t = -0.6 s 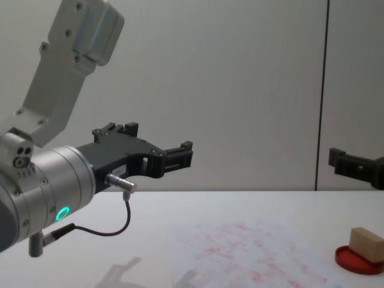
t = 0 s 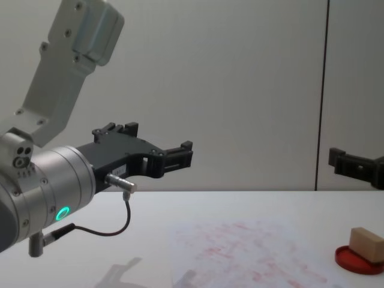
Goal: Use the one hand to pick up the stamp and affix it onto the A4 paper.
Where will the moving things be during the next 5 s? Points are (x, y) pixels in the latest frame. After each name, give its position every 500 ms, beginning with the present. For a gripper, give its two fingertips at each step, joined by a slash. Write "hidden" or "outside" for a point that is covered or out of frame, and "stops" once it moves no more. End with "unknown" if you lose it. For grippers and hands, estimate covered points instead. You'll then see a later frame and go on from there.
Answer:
wooden block stamp: (368, 245) (368, 245) (368, 245) (368, 245) (368, 245) (368, 245) (361, 242) (332, 225) (293, 226) (275, 249) (274, 270)
right gripper: (332, 157)/(383, 148) (338, 178)/(383, 169) (343, 199)/(383, 191) (349, 221)/(383, 212) (340, 240)/(383, 230) (341, 247)/(375, 239) (346, 241)/(363, 236) (318, 224)/(333, 220) (279, 225)/(294, 222) (261, 250)/(277, 245) (259, 272)/(275, 267)

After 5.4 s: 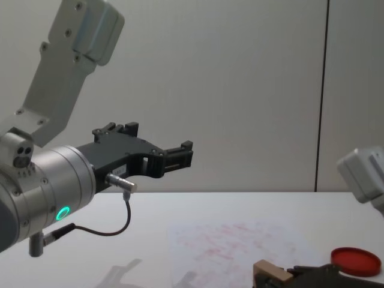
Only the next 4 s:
wooden block stamp: (272, 280) (276, 267) (287, 232) (335, 203) (365, 212) (367, 230) (362, 240) (361, 244) (361, 245)
right gripper: (258, 282)/(274, 277) (262, 268)/(278, 263) (274, 231)/(289, 227) (322, 202)/(336, 199) (352, 211)/(366, 208) (353, 229)/(367, 226) (348, 239)/(363, 236) (341, 239)/(365, 233) (329, 229)/(370, 218)

